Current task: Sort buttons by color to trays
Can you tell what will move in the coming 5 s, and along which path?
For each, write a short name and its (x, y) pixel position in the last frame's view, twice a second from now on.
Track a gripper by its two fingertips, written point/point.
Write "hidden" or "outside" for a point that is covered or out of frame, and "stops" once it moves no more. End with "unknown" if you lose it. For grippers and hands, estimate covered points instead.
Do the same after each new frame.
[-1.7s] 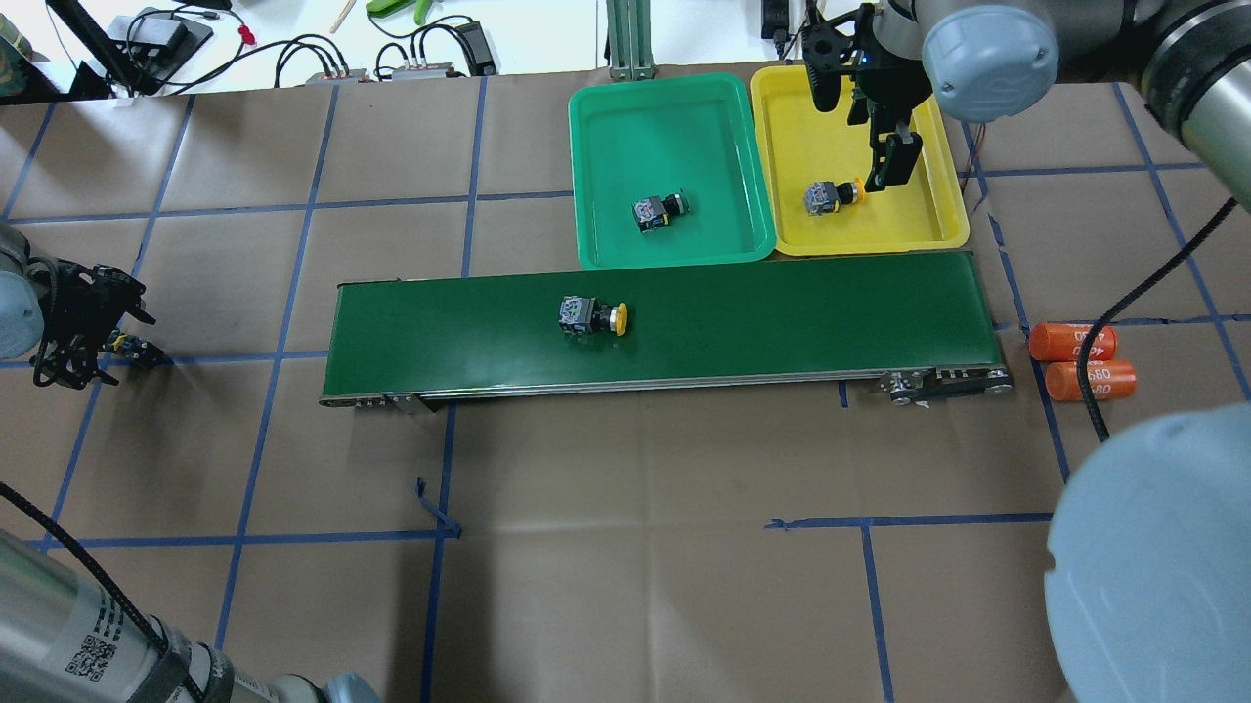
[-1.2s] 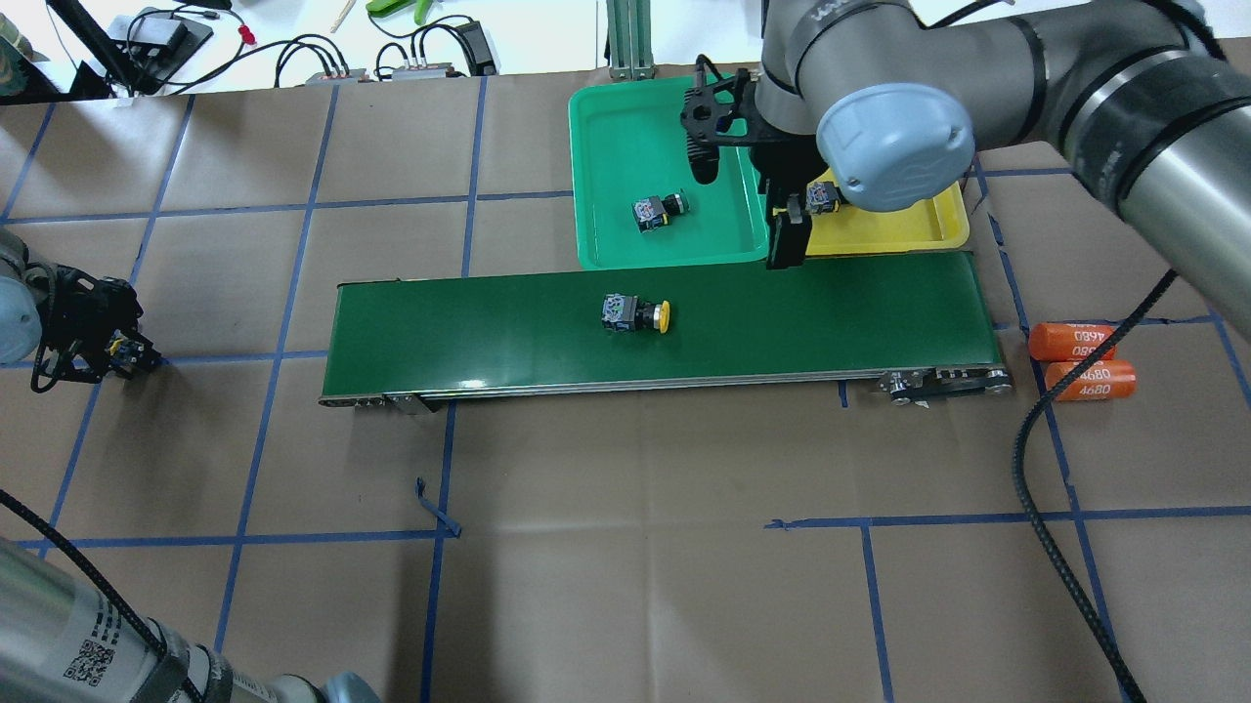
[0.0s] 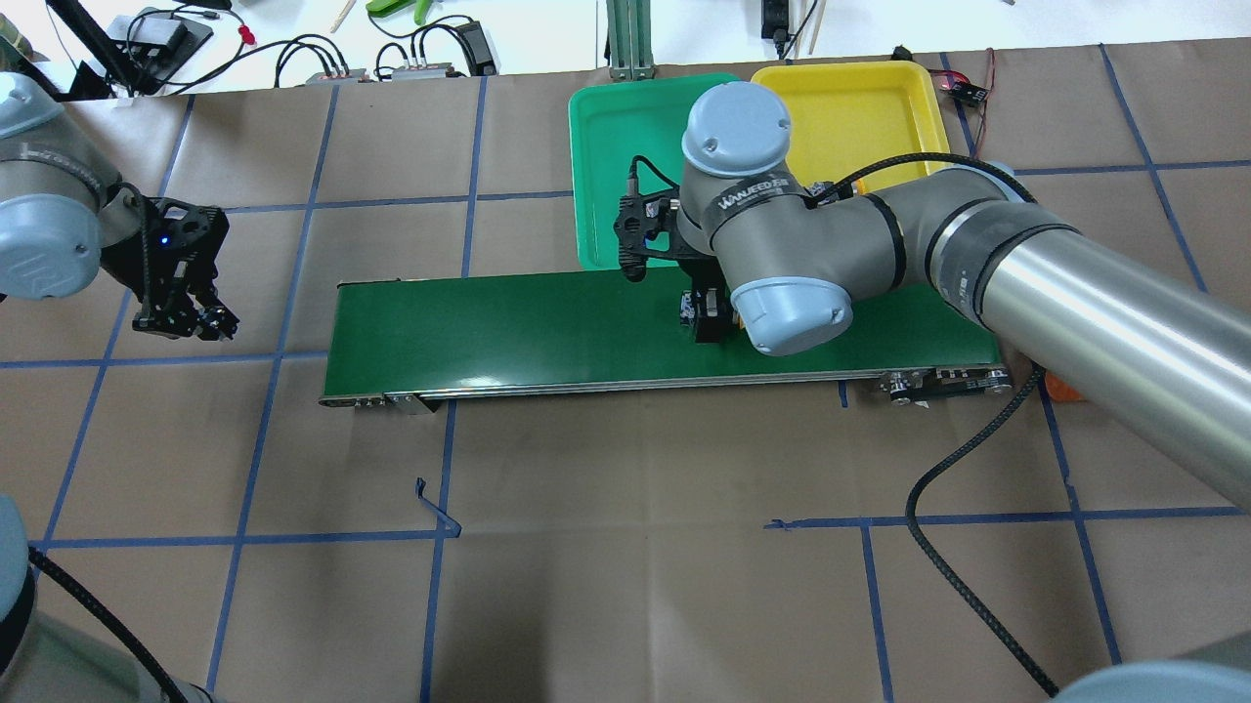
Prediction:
yellow-capped push button: (713, 309) (758, 293) (802, 277) (838, 231) (849, 160) (834, 150) (823, 154) (823, 154) hidden hidden hidden
green-capped push button: (201, 322) (287, 326) (373, 329) (445, 331) (482, 329) (519, 327) (565, 324) (603, 322) (650, 320) (691, 318) (731, 317)
robot's left gripper: (265, 311)/(259, 332) (365, 311)/(363, 332) (410, 304)/(408, 340) (368, 273)/(395, 327) (313, 250)/(381, 287) (293, 240)/(382, 253) (296, 242)/(391, 241) (291, 240)/(388, 239) stops
robot's right gripper: (740, 328)/(739, 263) (773, 328)/(772, 274) (806, 299)/(805, 270) (840, 234)/(835, 205) (858, 159)/(847, 133) (835, 149)/(824, 120) (854, 145)/(832, 86) (837, 210)/(821, 147) (767, 278)/(762, 209) (711, 315)/(704, 248) (743, 344)/(731, 279)

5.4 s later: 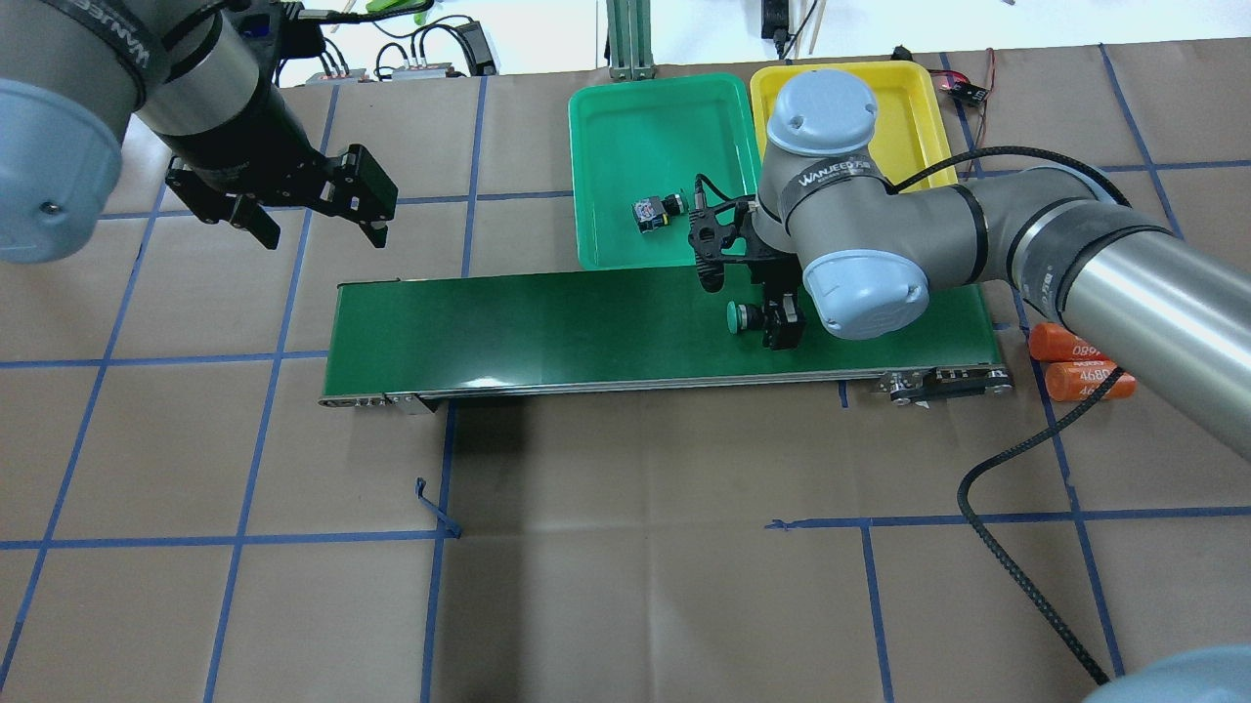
green-capped push button: (760, 316) (794, 306) (830, 261) (798, 223) (728, 197) (659, 171) stops
robot's right gripper: (772, 338)/(761, 281) (807, 311)/(802, 289) (844, 263)/(838, 239) (804, 174)/(799, 151) (712, 141)/(709, 119) (665, 154)/(663, 121) (699, 166)/(699, 105) (746, 209)/(778, 152) (830, 227)/(912, 190) (882, 210)/(990, 200) (880, 239)/(995, 246)

